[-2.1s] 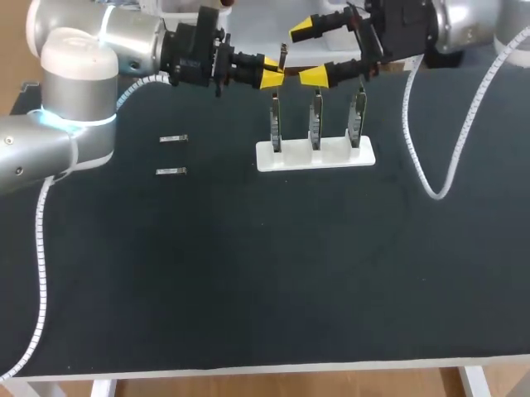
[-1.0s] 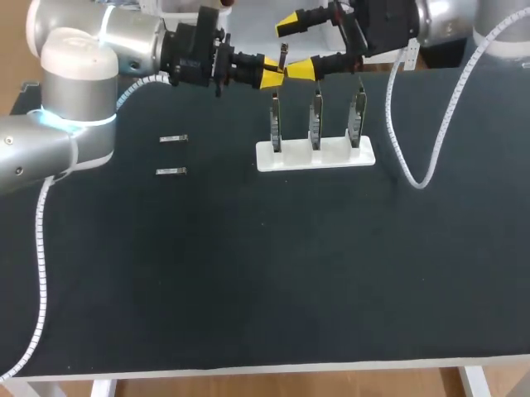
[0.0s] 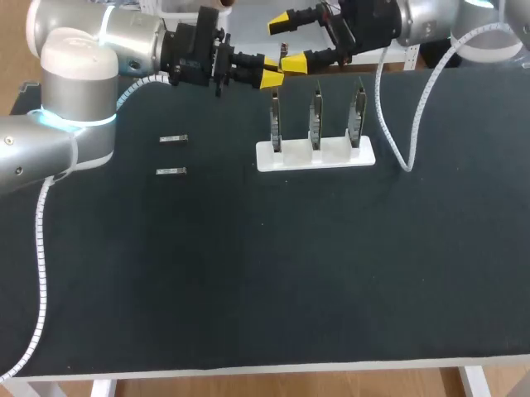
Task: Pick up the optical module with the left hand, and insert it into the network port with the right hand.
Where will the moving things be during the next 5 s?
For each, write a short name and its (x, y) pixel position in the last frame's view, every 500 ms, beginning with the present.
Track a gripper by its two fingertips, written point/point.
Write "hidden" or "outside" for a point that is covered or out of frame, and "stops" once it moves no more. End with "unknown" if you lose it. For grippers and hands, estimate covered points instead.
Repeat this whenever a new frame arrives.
robot's left gripper: (282, 73)/(282, 77) (282, 73)/(282, 77) (282, 73)/(282, 77) (282, 73)/(282, 77) (282, 73)/(282, 77) (283, 63)/(281, 88) (279, 58)/(277, 91) (264, 61)/(263, 94) (257, 60)/(258, 95) stops
robot's right gripper: (281, 62)/(268, 30) (276, 67)/(264, 35) (276, 66)/(264, 35) (273, 58)/(266, 42) (271, 53)/(269, 48) (270, 53)/(268, 48) (271, 53)/(269, 48) (271, 53)/(269, 48) (271, 53)/(269, 48) (270, 53)/(268, 48) (270, 67)/(269, 63)

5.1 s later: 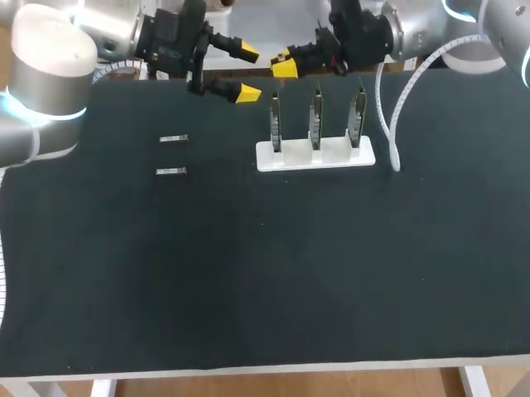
small silver optical module: (282, 70) (280, 74) (278, 77) stops
robot's right gripper: (272, 69)/(270, 65) (269, 80)/(267, 76) stops

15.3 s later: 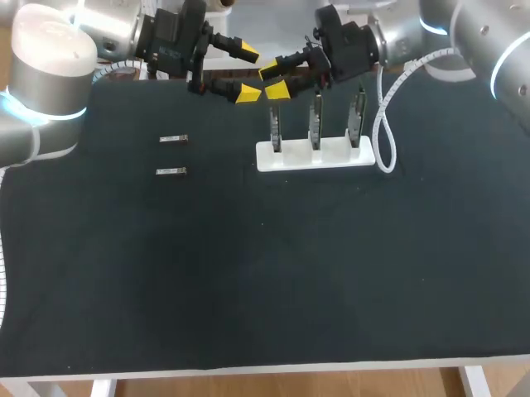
robot's right gripper: (266, 91)/(261, 76) (267, 96)/(259, 72) (269, 92)/(259, 66) (267, 88)/(260, 70) (264, 79)/(263, 78) (266, 81)/(266, 80) (267, 81)/(267, 81) (269, 82)/(269, 81) (270, 85)/(270, 85) (269, 79)/(269, 79) (274, 72)/(274, 72)

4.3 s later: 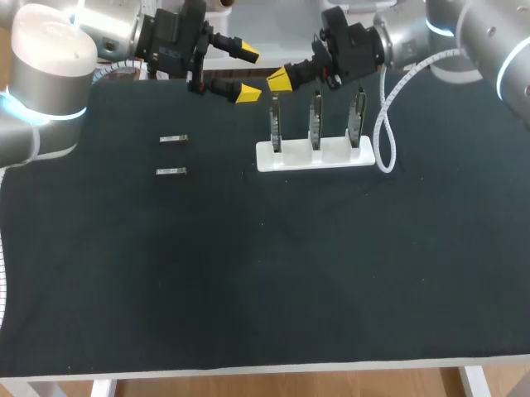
robot's right gripper: (269, 83)/(269, 83) (271, 74)/(271, 73) (287, 68)/(287, 67) (313, 68)/(313, 67) (334, 70)/(334, 70) (342, 82)/(332, 66) (345, 89)/(330, 61) (341, 84)/(333, 66) (340, 81)/(335, 68) (346, 90)/(337, 58) (357, 84)/(346, 52)

